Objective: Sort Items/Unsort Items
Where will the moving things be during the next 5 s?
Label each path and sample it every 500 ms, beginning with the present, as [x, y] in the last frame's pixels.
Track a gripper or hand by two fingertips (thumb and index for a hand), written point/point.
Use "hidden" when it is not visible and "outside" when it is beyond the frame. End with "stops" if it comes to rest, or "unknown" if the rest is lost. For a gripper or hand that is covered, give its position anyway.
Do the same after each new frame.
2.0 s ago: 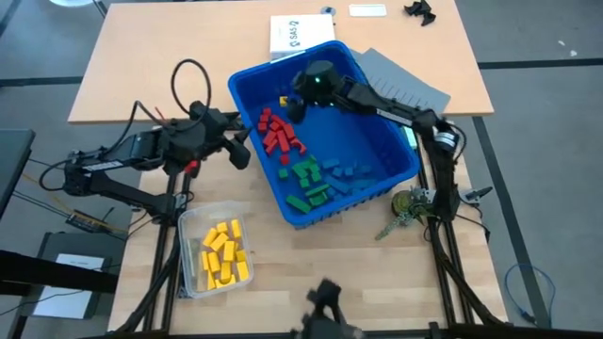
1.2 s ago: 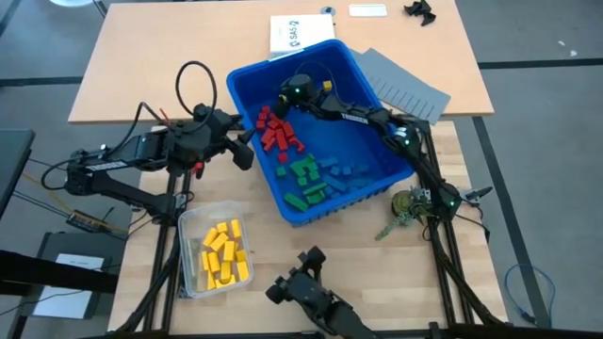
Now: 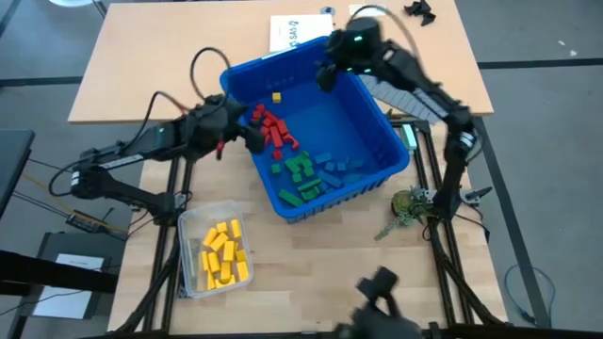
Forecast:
yellow block: [276, 97] [276, 97] [276, 97] hidden hidden hidden hidden [299, 116] hidden hidden hidden
robot's left gripper: [250, 106]/[264, 116] [276, 75]/[289, 83] [286, 82]/[299, 86] [284, 91]/[297, 95] [278, 92]/[289, 97] [278, 97]/[289, 102] [297, 95]/[308, 102] [295, 112]/[305, 117] [298, 112]/[306, 116] [306, 102]/[312, 106] [301, 90]/[306, 96]
robot's right gripper: [311, 64]/[321, 50] [343, 58]/[355, 43] [351, 63]/[364, 52] [347, 72]/[360, 61] [346, 73]/[359, 63] [347, 74]/[359, 64] [347, 77]/[360, 67] [349, 82]/[361, 71] [348, 81]/[360, 71] [350, 86]/[361, 76] [350, 87]/[362, 77]

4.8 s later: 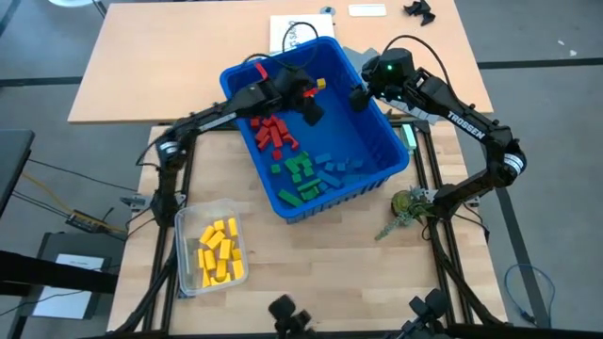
yellow block: hidden [282, 109] [248, 133] [227, 169] hidden hidden [218, 224] stops
robot's left gripper: [306, 91]/[312, 97] [287, 99]/[293, 107] [248, 126]/[254, 134] [227, 176]/[231, 184] [220, 211]/[223, 218] [216, 207]/[223, 221] [234, 167]/[245, 181] [240, 141]/[253, 153] [234, 140]/[246, 149] [237, 136]/[249, 146] [224, 126]/[238, 134]
robot's right gripper: [350, 87]/[362, 77] [350, 88]/[362, 78] [348, 91]/[359, 80] [347, 91]/[359, 81] [347, 92]/[358, 81] [347, 92]/[358, 81] [347, 92]/[357, 80] [355, 85]/[366, 75] [362, 89]/[374, 81] [361, 96]/[372, 88] [354, 113]/[364, 105]

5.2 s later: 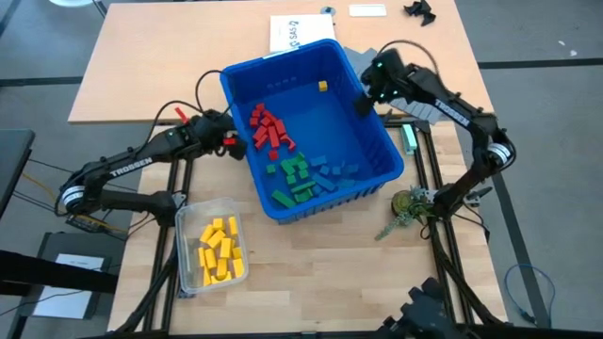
blue plastic bin: [310, 131] [310, 131] [302, 136] [294, 142] [288, 146] [288, 146] [288, 146] [288, 146] [289, 145] [293, 142] [293, 142]
clear plastic container: [211, 248] [211, 248] [207, 248] stops
yellow block: [218, 224] [218, 224] [212, 225] [207, 225] stops
yellow block: [323, 86] [323, 86] [326, 93] [329, 101] [332, 107] [332, 107] [332, 107] hidden hidden hidden hidden
robot's left gripper: [225, 128]/[239, 136] [223, 132]/[237, 140] [225, 123]/[239, 131] [240, 110]/[253, 118] [277, 97]/[289, 107] [315, 80]/[326, 90] [319, 85]/[327, 90] [323, 90]/[329, 95] [333, 97]/[336, 99] [338, 95]/[339, 97] [329, 65]/[331, 67]
robot's right gripper: [355, 104]/[365, 96] [377, 93]/[389, 86] [363, 117]/[373, 111] [352, 127]/[361, 119] [358, 115]/[368, 107] [358, 102]/[369, 94] [358, 102]/[368, 94] [357, 102]/[367, 95] [354, 103]/[364, 95] [352, 103]/[362, 95] [358, 97]/[368, 87]

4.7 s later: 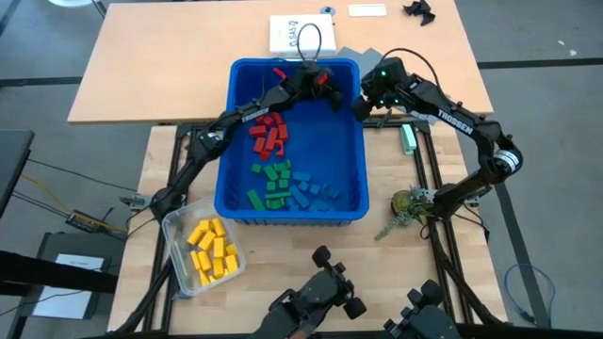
yellow block: hidden [335, 105] [335, 105] [335, 105] hidden hidden hidden hidden [318, 123] stops
gloved hand: outside outside outside [359, 299]/[375, 280] [355, 291]/[370, 270] [357, 284]/[371, 263] [357, 286]/[371, 265] [347, 298]/[362, 281] [344, 298]/[357, 281] [343, 295]/[354, 276] [343, 295]/[353, 276]
robot's left gripper: [340, 85]/[341, 86] [312, 53]/[314, 56] [261, 50]/[263, 52] [233, 86]/[235, 88] [241, 101]/[244, 103] [245, 104]/[247, 107] [248, 109]/[250, 111] stops
robot's right gripper: [353, 103]/[363, 94] [353, 92]/[362, 81] [337, 99]/[344, 87] [321, 90]/[327, 78] [323, 103]/[325, 90] [335, 108]/[335, 96] [336, 113]/[337, 101] [319, 130]/[318, 119] [317, 128]/[317, 115] [318, 131]/[317, 119] [316, 126]/[315, 112]

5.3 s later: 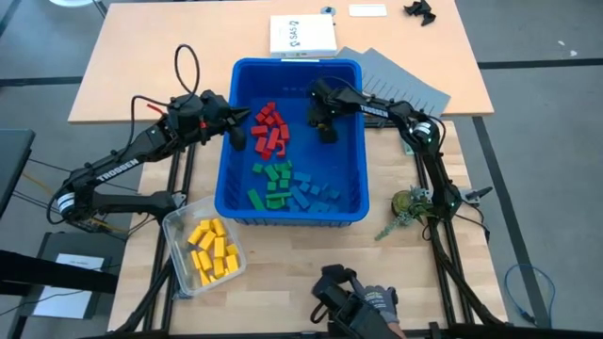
yellow block: [320, 125] hidden hidden [306, 105] [298, 109] [284, 116] [279, 119] [277, 115] [252, 121] hidden hidden
gloved hand: [343, 296]/[353, 278] [341, 299]/[350, 281] [340, 304]/[349, 287] [340, 309]/[349, 294] outside outside outside outside outside outside outside
robot's left gripper: [249, 109]/[251, 111] [249, 109]/[251, 111] [249, 109]/[251, 111] [249, 103]/[252, 106] [254, 107]/[262, 115] [272, 113]/[279, 120] [281, 113]/[288, 120] [283, 113]/[287, 118] [256, 113]/[261, 120] [224, 163]/[228, 170] [211, 208]/[215, 215]
robot's right gripper: [319, 131]/[317, 117] [318, 135]/[316, 121] [316, 131]/[315, 124] [309, 118]/[309, 111] [292, 111]/[291, 102] [280, 121]/[279, 111] [277, 128]/[276, 118] [278, 129]/[277, 112] [295, 129]/[294, 112] [298, 136]/[298, 120] [294, 142]/[293, 127]

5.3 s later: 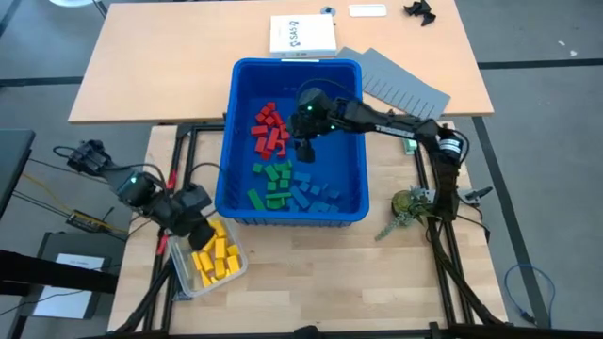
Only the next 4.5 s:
red block: [284, 132] hidden hidden [285, 134] [290, 138] [295, 142] [299, 144] [300, 144] [295, 138] [290, 153]
gloved hand: outside outside [292, 329]/[303, 312] [298, 327]/[311, 310] [309, 322]/[324, 306] [318, 317]/[330, 301] [323, 314]/[331, 299] [327, 315]/[334, 302] [334, 331]/[341, 315] outside
robot's left gripper: [209, 223]/[214, 230] [209, 236]/[215, 243] [208, 233]/[217, 243] [216, 210]/[224, 219] [218, 195]/[226, 204] [219, 190]/[227, 200] [219, 188]/[227, 199] [219, 188]/[227, 198] [237, 175]/[243, 192] [268, 162]/[270, 179]
robot's right gripper: [285, 146]/[284, 132] [272, 151]/[273, 133] [264, 142]/[269, 126] [274, 142]/[281, 128] [284, 145]/[290, 133] [297, 140]/[301, 127] [302, 151]/[296, 139] [302, 150]/[300, 144] [297, 146]/[296, 141] [292, 163]/[289, 158]

